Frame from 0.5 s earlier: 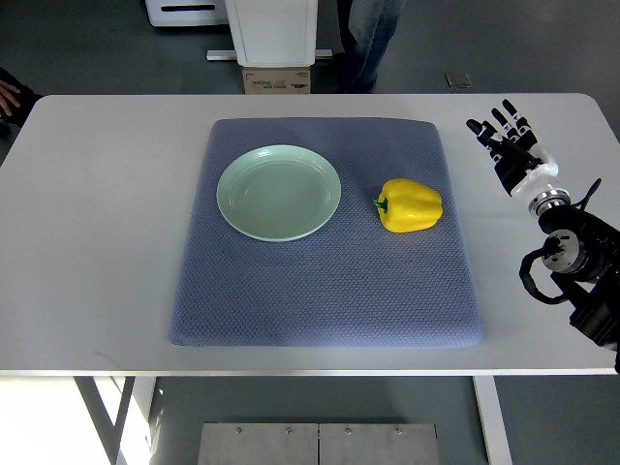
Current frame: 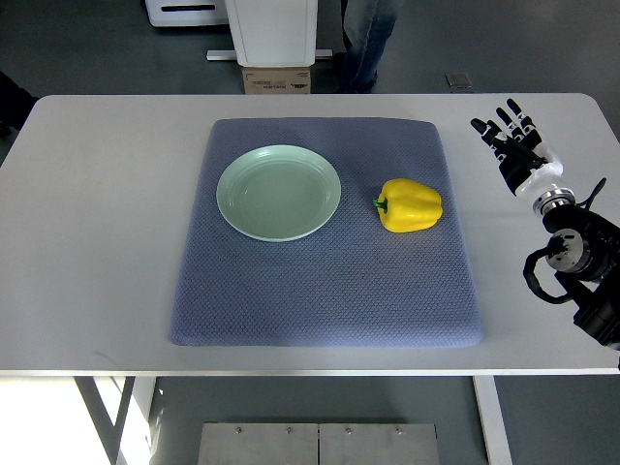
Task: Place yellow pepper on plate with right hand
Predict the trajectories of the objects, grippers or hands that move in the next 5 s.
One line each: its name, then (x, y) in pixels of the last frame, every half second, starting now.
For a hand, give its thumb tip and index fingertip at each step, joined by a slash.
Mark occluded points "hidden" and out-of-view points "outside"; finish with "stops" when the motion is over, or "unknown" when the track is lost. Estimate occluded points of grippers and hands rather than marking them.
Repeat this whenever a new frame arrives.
black and white robot hand: (473, 121)/(510, 100) (470, 125)/(507, 104) (466, 127)/(503, 107) (449, 112)/(475, 84) (439, 99)/(450, 25) (429, 147)/(428, 68) (419, 196)/(406, 111) (412, 225)/(391, 143) (407, 229)/(384, 159) (405, 226)/(385, 165) (405, 218)/(389, 165)

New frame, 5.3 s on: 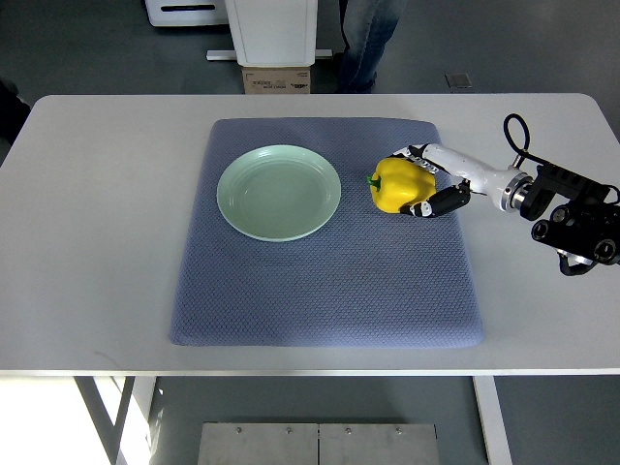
yellow bell pepper: (402, 185) (364, 177) (326, 169) (288, 162) (282, 183) (282, 197) (284, 204) stops
black and white robot hand: (400, 209)/(387, 159) (363, 202)/(349, 149) (325, 196)/(311, 139) (288, 189)/(274, 129) (281, 208)/(271, 152) (284, 219)/(273, 151) (293, 207)/(284, 128) (326, 183)/(331, 114) (374, 160)/(399, 111) (422, 137)/(467, 108) (437, 131)/(486, 108)

